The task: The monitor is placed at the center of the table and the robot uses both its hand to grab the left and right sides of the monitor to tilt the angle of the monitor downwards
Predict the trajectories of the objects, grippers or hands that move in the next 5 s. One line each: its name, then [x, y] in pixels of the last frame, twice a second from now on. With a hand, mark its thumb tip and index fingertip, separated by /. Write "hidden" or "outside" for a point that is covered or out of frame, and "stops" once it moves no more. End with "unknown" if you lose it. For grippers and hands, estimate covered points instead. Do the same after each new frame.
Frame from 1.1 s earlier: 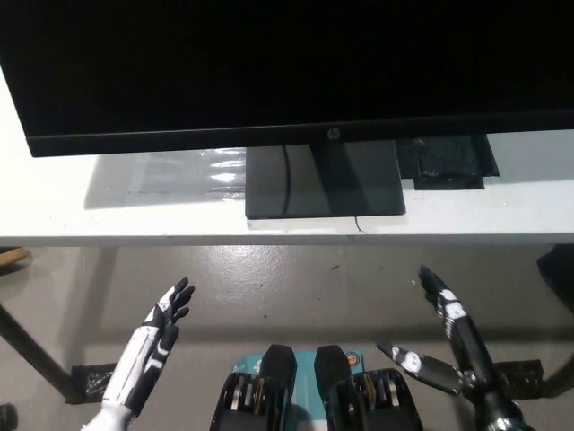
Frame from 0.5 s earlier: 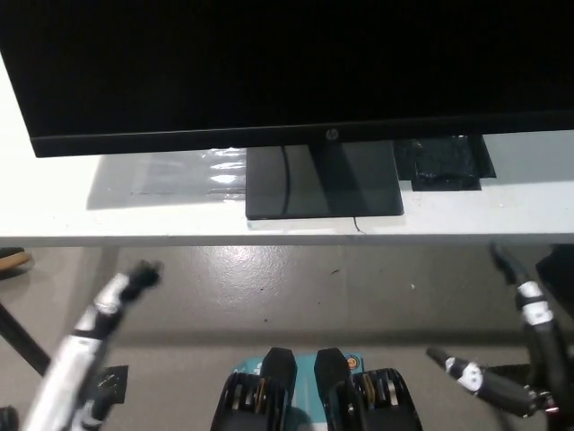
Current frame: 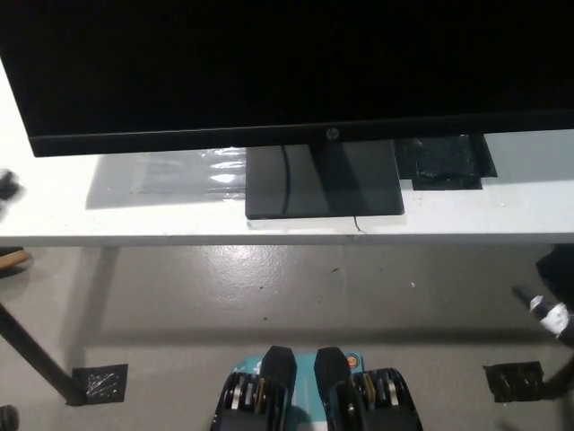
black HP monitor: [312, 74] [312, 74] [312, 74] [312, 74] [315, 73] [318, 73] [319, 72] [319, 70] [316, 68] [316, 62] [313, 57]
left robot hand: [0, 283]/[9, 173] outside outside outside outside outside [0, 74]/[4, 26] [1, 64]/[11, 16] [10, 59]/[13, 18] [43, 80]/[32, 40] [70, 92]/[47, 61]
right robot hand: [514, 289]/[572, 184] outside outside outside outside outside outside outside [566, 113]/[572, 50] [551, 112]/[572, 56] [536, 108]/[572, 61]

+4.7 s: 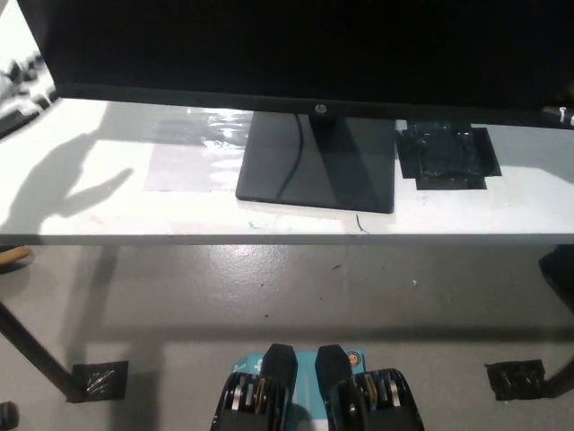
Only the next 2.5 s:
black HP monitor: [315, 59] [312, 56] [318, 58] [327, 61] [332, 65] [329, 66]
left robot hand: [56, 94]/[41, 57] [79, 91]/[50, 64] [82, 145]/[72, 112] [80, 216]/[89, 174] [82, 315]/[115, 235] [113, 339]/[157, 249]
right robot hand: [544, 111]/[572, 58] [531, 105]/[572, 63] [544, 140]/[572, 95] [555, 168]/[572, 121] outside [453, 347]/[479, 218]

